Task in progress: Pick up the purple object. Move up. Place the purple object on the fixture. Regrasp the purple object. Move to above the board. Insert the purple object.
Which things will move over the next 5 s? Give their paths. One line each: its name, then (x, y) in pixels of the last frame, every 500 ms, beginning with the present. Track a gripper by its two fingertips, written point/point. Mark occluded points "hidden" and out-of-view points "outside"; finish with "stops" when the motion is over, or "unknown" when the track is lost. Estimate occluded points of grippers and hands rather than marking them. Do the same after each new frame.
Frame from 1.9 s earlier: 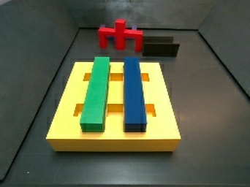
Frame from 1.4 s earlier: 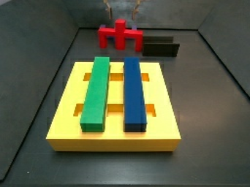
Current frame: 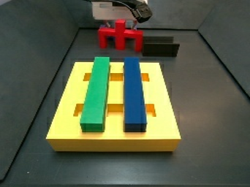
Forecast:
purple three-legged block: (118, 33) (120, 32) (121, 32) (121, 32) (121, 27) (124, 18) (136, 6) (145, 0) (154, 0) (161, 1) (166, 5)
robot gripper: (110, 34)/(131, 35) (113, 34)/(128, 35) (116, 34)/(126, 34) (117, 34)/(125, 34) (116, 29)/(126, 29) (118, 21)/(128, 22) (127, 9)/(138, 10) outside outside outside (161, 4)/(174, 3)

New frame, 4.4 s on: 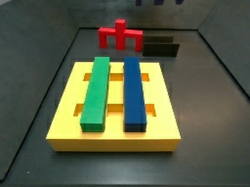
purple three-legged block: (160, 0) (165, 4) (168, 13) (171, 22) (173, 31) (170, 33) (168, 35) (167, 37) (167, 39) stops
robot gripper: outside (161, 2)/(173, 1) (164, 10)/(176, 9) (168, 18)/(180, 16) (171, 25)/(183, 23) (167, 27)/(179, 26) (164, 30)/(176, 28) (163, 33)/(176, 32) (162, 30)/(184, 30) (163, 27)/(192, 26) (166, 26)/(195, 24)

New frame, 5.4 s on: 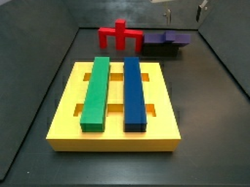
purple three-legged block: (166, 40) (166, 40) (166, 40) (166, 40) (166, 40) (166, 40) (167, 40) (168, 39) (168, 39) (171, 34) hidden
robot gripper: (168, 25)/(197, 22) (166, 24)/(194, 20) (162, 25)/(189, 21) (159, 31)/(185, 26) (156, 35)/(182, 32) (157, 39)/(180, 37) (159, 40)/(178, 39) (162, 40)/(176, 39) (164, 40)/(175, 39) (167, 35)/(178, 35) outside

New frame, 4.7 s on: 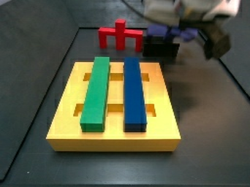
purple three-legged block: (172, 32) hidden hidden hidden hidden hidden (122, 12) (119, 39) (116, 67) (114, 81) (114, 86)
robot gripper: (168, 32)/(179, 33) outside outside outside outside outside outside outside (103, 68)/(130, 68) (103, 71)/(129, 71) (102, 77)/(128, 77)

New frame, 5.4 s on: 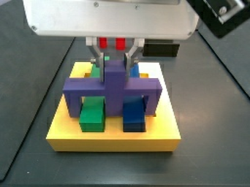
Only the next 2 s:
purple three-legged block: (113, 90) (113, 91) (113, 91) (113, 91) (114, 97)
robot gripper: (102, 82)/(127, 81) (102, 84)/(127, 84) (102, 83)/(127, 83) (101, 84)/(126, 85) (103, 90)/(127, 91)

